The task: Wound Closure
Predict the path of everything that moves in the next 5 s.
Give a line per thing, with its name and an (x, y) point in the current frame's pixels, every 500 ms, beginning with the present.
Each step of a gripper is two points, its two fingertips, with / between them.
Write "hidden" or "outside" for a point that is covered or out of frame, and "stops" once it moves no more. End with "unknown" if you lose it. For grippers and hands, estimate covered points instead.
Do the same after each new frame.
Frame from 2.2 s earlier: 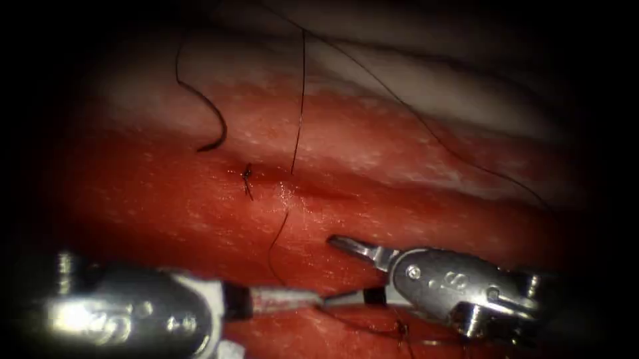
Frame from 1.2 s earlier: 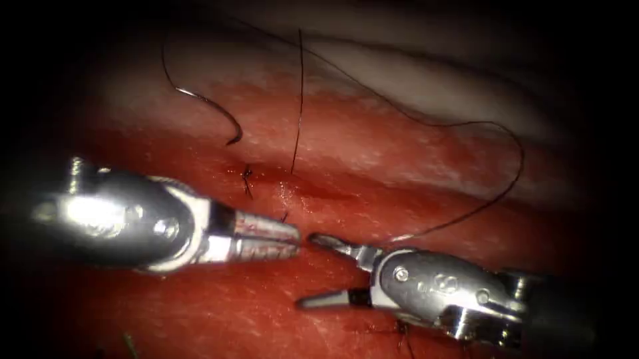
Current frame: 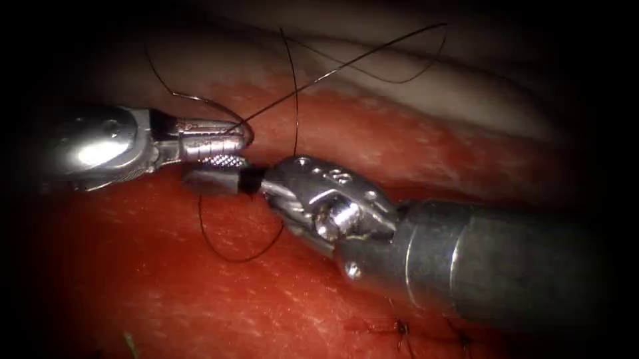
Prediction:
black suture thread: (295, 108) (285, 107) (275, 106) (268, 108) (265, 106) (263, 106) (262, 107) (267, 111) (291, 112) (307, 102) (322, 93)
curved suture needle: (222, 112) (226, 115) (230, 118) (230, 118) (230, 118) (239, 121) (248, 124) (254, 126) stops
left gripper: (246, 128)/(246, 142) (254, 80)/(251, 90) (262, 33)/(257, 39) (316, 61)/(313, 108) (318, 96)/(313, 110) (283, 59)/(280, 69) (248, 22)/(246, 28) (253, 6)/(252, 13) (323, 19)/(323, 28) (338, 19)/(338, 26) (315, 39)/(315, 45)
right gripper: (198, 163)/(184, 178) (174, 182)/(165, 193) (151, 202)/(147, 208) (138, 203)/(135, 209) (136, 205)/(133, 211) (197, 211)/(189, 241) (259, 217)/(245, 271) (290, 200)/(279, 234) (207, 158)/(204, 165) (147, 158)/(143, 169) (182, 133)/(173, 156)

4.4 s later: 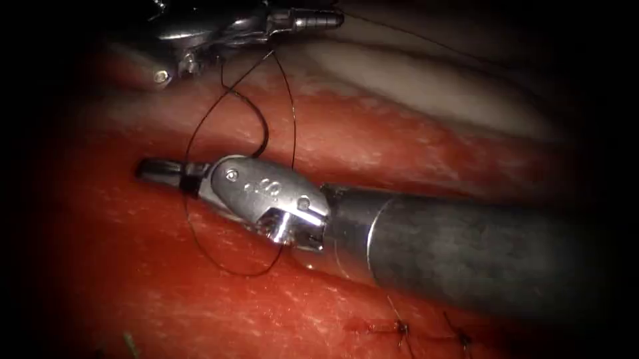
black suture thread: (304, 104) (319, 95) (334, 86) (335, 86) (336, 87) (341, 88) (351, 92) (361, 95) (370, 98) (381, 111) (388, 115)
curved suture needle: (254, 126) (254, 126) (254, 126) (254, 126) (254, 126) (260, 127) (275, 129) (288, 132) stops
left gripper: (342, 15)/(342, 22) (320, 35)/(320, 41) (298, 55)/(298, 61) (285, 74)/(285, 81) (273, 93)/(273, 101) (276, 97)/(276, 105) (304, 76)/(304, 83) (320, 65)/(320, 71) (290, 92)/(290, 99) (282, 138)/(282, 146) (270, 169)/(270, 177)
right gripper: (140, 164)/(137, 172) (175, 138)/(167, 159) (210, 113)/(197, 146) (236, 112)/(215, 148) (262, 111)/(234, 150) (266, 116)/(235, 159) (236, 128)/(210, 178) (223, 135)/(200, 188) (277, 117)/(247, 167) (315, 117)/(287, 157) (326, 117)/(296, 146)

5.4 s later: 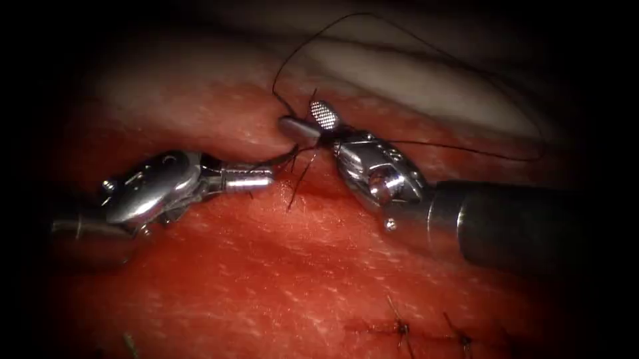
black suture thread: (389, 115) (386, 113) (365, 91) (343, 75) (340, 77) (344, 84) (349, 90) (351, 97) (351, 102) (342, 106) (333, 108)
left gripper: (274, 173)/(274, 181) (270, 168)/(270, 176) (259, 89)/(259, 96) outside outside outside outside outside outside outside outside
right gripper: (313, 103)/(280, 123) (290, 109)/(275, 120) (272, 127)/(267, 133) (271, 157)/(267, 162) (278, 183)/(273, 189) (275, 209)/(269, 216) (265, 238)/(259, 245) (252, 262)/(246, 269) (242, 273)/(236, 280) (264, 213)/(242, 248) (271, 155)/(240, 204)

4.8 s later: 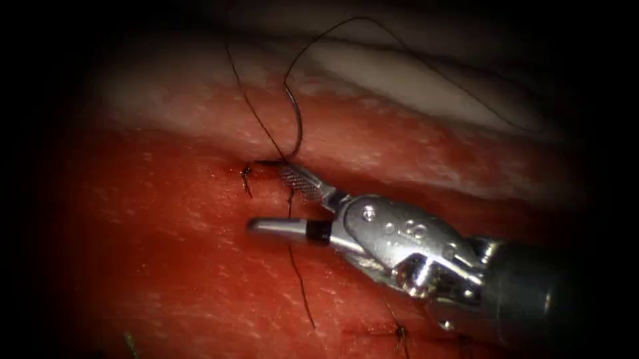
black suture thread: (334, 109) (331, 106) (328, 104) (326, 102) (329, 111) (338, 121) (346, 127) (349, 135) (351, 141) (352, 144) (353, 147)
left gripper: outside outside outside (202, 32)/(202, 41) (223, 63)/(223, 72) (262, 92)/(262, 101) (293, 107)/(293, 117) (307, 118)/(307, 127) (313, 131)/(314, 140) (310, 137)/(311, 146) (307, 141)/(308, 150)
right gripper: (282, 170)/(248, 225) (255, 133)/(230, 172) (228, 96)/(212, 119) (201, 59)/(194, 66) (249, 64)/(242, 70) (258, 89)/(254, 107) (258, 111)/(258, 141) (276, 154)/(282, 192) (281, 199)/(298, 231) (278, 230)/(300, 256) (276, 257)/(299, 278)

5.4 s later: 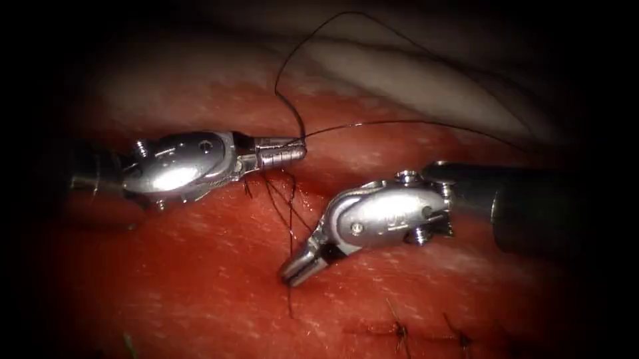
black suture thread: (355, 148) (364, 138) (344, 153) (331, 182) (332, 193) (337, 192) (338, 193) (339, 194) (335, 160) (330, 125) (327, 101)
curved suture needle: (288, 139) (291, 138) (291, 138) (239, 62) (205, 12) (205, 12) (205, 12) (205, 12) hidden hidden hidden
left gripper: (305, 145)/(306, 154) (252, 178)/(253, 187) (221, 257)/(222, 268) outside outside outside outside outside outside outside (384, 40)/(384, 48)
right gripper: (282, 276)/(290, 284) (309, 212)/(310, 221) (310, 177)/(312, 184) (317, 162)/(318, 169) (315, 143)/(316, 149) (315, 113)/(316, 119) (324, 108)/(320, 122) (333, 111)/(326, 134) (295, 127)/(290, 144) (257, 144)/(254, 154) (225, 157)/(222, 164)

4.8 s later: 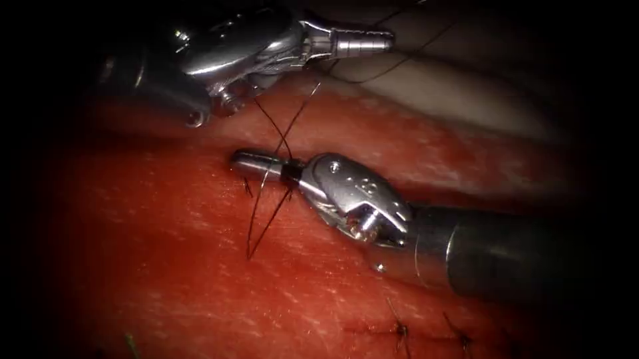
black suture thread: (327, 104) (325, 97) (323, 91) (321, 84) (321, 82) (319, 85) (318, 86) (318, 86) (318, 86) (318, 85) (312, 79)
left gripper: (393, 36)/(393, 45) (370, 45)/(370, 54) (347, 55)/(347, 63) (310, 71)/(310, 78) (268, 95)/(268, 103) (242, 119)/(242, 127) (232, 128)/(232, 136) (229, 132)/(229, 141) (230, 133)/(230, 142) (232, 135)/(232, 144) (224, 108)/(224, 116)
right gripper: (235, 154)/(232, 161) (211, 162)/(208, 169) (187, 170)/(184, 178) (196, 163)/(192, 173) (242, 123)/(234, 140) (279, 94)/(258, 119) (272, 93)/(248, 115) (269, 91)/(242, 113) (271, 88)/(239, 111) (273, 85)/(237, 109) (262, 99)/(257, 104)

